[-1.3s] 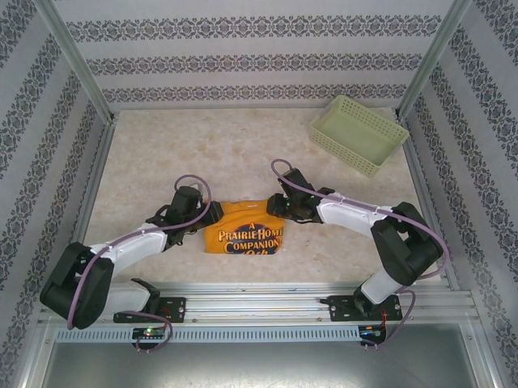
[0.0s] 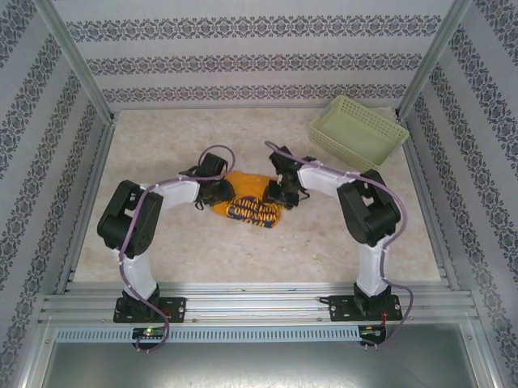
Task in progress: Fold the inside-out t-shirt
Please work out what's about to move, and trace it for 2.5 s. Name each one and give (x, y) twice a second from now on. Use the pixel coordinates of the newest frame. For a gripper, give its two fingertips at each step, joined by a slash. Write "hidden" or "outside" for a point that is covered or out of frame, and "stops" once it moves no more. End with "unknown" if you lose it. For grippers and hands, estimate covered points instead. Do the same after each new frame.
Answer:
orange printed t-shirt: (249, 199) (255, 149) (256, 135) stops
robot's left gripper: (222, 197)/(229, 195) (232, 149)/(236, 146) (205, 143)/(225, 133) (157, 180)/(185, 176) (149, 191)/(177, 189) (150, 184)/(177, 182)
robot's right gripper: (268, 203)/(279, 206) (272, 135)/(275, 136) (286, 129)/(302, 136) (326, 178)/(352, 177) (335, 178)/(362, 178) (335, 175)/(362, 175)

